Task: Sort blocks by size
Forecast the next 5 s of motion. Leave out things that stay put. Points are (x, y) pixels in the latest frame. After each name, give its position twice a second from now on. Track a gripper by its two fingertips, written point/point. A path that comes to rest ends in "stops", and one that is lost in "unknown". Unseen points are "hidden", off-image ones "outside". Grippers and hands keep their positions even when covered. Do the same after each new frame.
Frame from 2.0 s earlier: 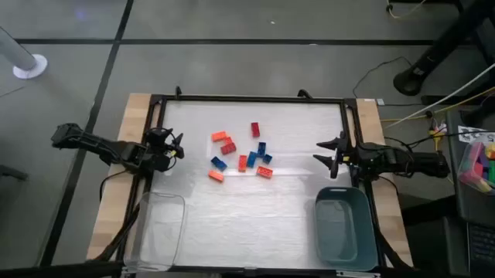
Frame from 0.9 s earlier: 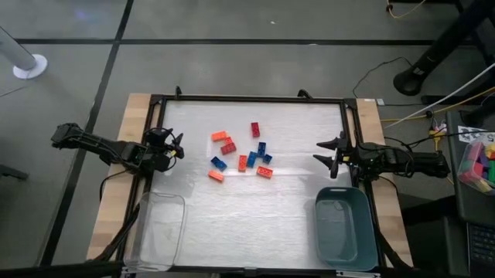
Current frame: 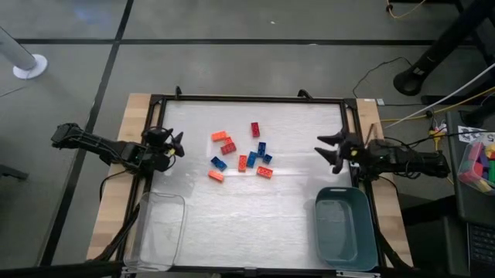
robot's left gripper: (173, 129)/(182, 132) (173, 127)/(182, 131) (176, 130)/(184, 133) (177, 132)/(186, 136) (177, 132)/(186, 136) (177, 132)/(186, 136) (178, 132)/(186, 136) (187, 132)/(194, 138) (195, 129)/(201, 136) (204, 133)/(210, 140) (207, 130)/(213, 137)
robot's right gripper: (315, 147)/(317, 137) (301, 133)/(307, 123) (265, 118)/(273, 110) (252, 120)/(261, 114) (252, 126)/(261, 121) (251, 131)/(260, 126) (252, 133)/(256, 129) (246, 141)/(248, 137) (268, 151)/(270, 146) (287, 185)/(286, 178) (334, 202)/(335, 194)

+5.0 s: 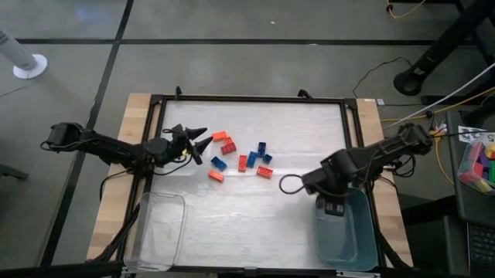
long red brick: hidden hidden (333, 229) (336, 248) (337, 253) stops
long orange brick: (219, 136) (219, 136) (219, 136) (219, 136) (219, 136) (220, 137) (221, 133) (234, 146) (241, 159) (242, 164) (242, 167)
robot's left gripper: (207, 130)/(213, 137) (208, 125)/(215, 133) (222, 126)/(227, 135) (217, 129)/(221, 138) (216, 132)/(219, 141) (217, 134)/(220, 142) (218, 133)/(221, 137) (235, 147)/(235, 151) (243, 160)/(241, 166) (244, 164)/(242, 170) (244, 165)/(242, 171)
robot's right gripper: (334, 202)/(335, 194) (339, 204)/(340, 196) (340, 206)/(341, 192) (348, 219)/(350, 206) (346, 216)/(347, 204) (325, 201)/(324, 186) (292, 171)/(292, 156) (276, 165)/(275, 150) (259, 172)/(255, 157) (249, 173)/(244, 158) (242, 172)/(239, 162)

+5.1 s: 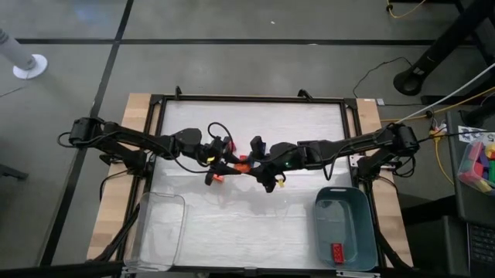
long orange brick: (242, 168) (253, 170) (263, 172) hidden hidden hidden hidden hidden hidden hidden (339, 213)
robot's left gripper: (244, 165)/(242, 171) (245, 161)/(243, 170) (242, 154)/(241, 165) (235, 159)/(234, 170) (234, 160)/(233, 171) (226, 163)/(225, 174) (219, 167)/(218, 177) (218, 166)/(218, 177) (219, 166)/(217, 177) (219, 166)/(216, 177) (215, 168)/(212, 178)
robot's right gripper: (242, 171)/(239, 163) (245, 167)/(243, 161) (267, 172)/(265, 166) (309, 201)/(308, 195) (331, 209)/(329, 202) (331, 206)/(330, 199) (328, 202)/(328, 195) (328, 199)/(329, 192) (324, 208)/(324, 201) (325, 213)/(328, 205) (326, 214)/(330, 201)

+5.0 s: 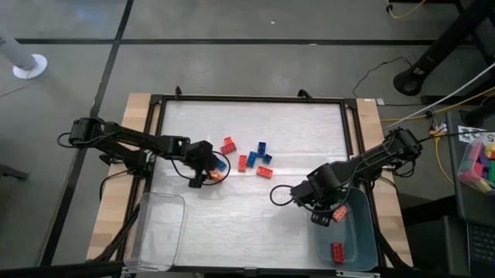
long orange brick: (216, 176) (217, 177) (227, 172) (240, 167) (245, 166) (247, 168) (247, 168) (247, 165) (249, 167) (265, 169) hidden
robot's left gripper: (215, 168)/(212, 178) (215, 170)/(212, 180) (217, 172)/(217, 176) (241, 164)/(241, 168) (247, 164)/(246, 168) (247, 166)/(246, 170) (246, 166)/(246, 170) (248, 165)/(248, 169) (248, 167)/(247, 173) (246, 163)/(244, 173) (238, 154)/(238, 164)
robot's right gripper: (326, 214)/(330, 201) (320, 216)/(324, 207) (288, 193)/(288, 186) (267, 176)/(268, 168) (259, 170)/(259, 163) (254, 171)/(255, 164) (255, 175)/(256, 167) (250, 174)/(252, 161) (250, 171)/(251, 166) (273, 175)/(273, 170) (318, 212)/(319, 207)

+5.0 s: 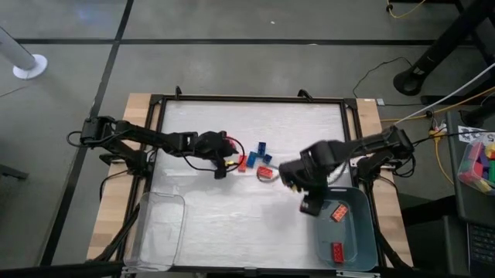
robot's left gripper: (238, 154)/(238, 164) (232, 156)/(233, 166) (229, 156)/(230, 165) (216, 152)/(219, 161) (213, 152)/(216, 161) (209, 153)/(213, 162) (209, 155)/(212, 163) (210, 160)/(211, 163) (204, 166)/(204, 170) (176, 198)/(177, 201) (164, 206)/(166, 210)
robot's right gripper: (316, 209)/(317, 205) (334, 221)/(334, 215) (338, 220)/(340, 209) (338, 227)/(341, 215) (324, 222)/(325, 209) (294, 180)/(294, 167) (268, 160)/(269, 146) (259, 154)/(259, 140) (256, 158)/(255, 145) (258, 143)/(258, 132) (260, 144)/(260, 134)

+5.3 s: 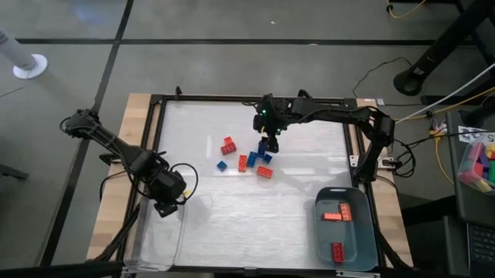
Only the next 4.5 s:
small blue brick: (222, 166) (222, 166) (222, 166) hidden hidden hidden hidden (210, 190) hidden (170, 228)
robot's left gripper: (161, 201)/(165, 209) (169, 200)/(173, 208) (206, 155)/(212, 164) (217, 152)/(223, 160) (219, 160)/(224, 168) (219, 163)/(224, 171) (221, 172)/(224, 176) (211, 186)/(213, 191) (176, 211)/(177, 217) (159, 217)/(163, 225)
robot's right gripper: (260, 144)/(260, 134) (257, 140)/(257, 129) (267, 144)/(267, 134) (272, 156)/(272, 145) (269, 164)/(270, 151) (269, 175)/(270, 162) (266, 180)/(268, 168) stops

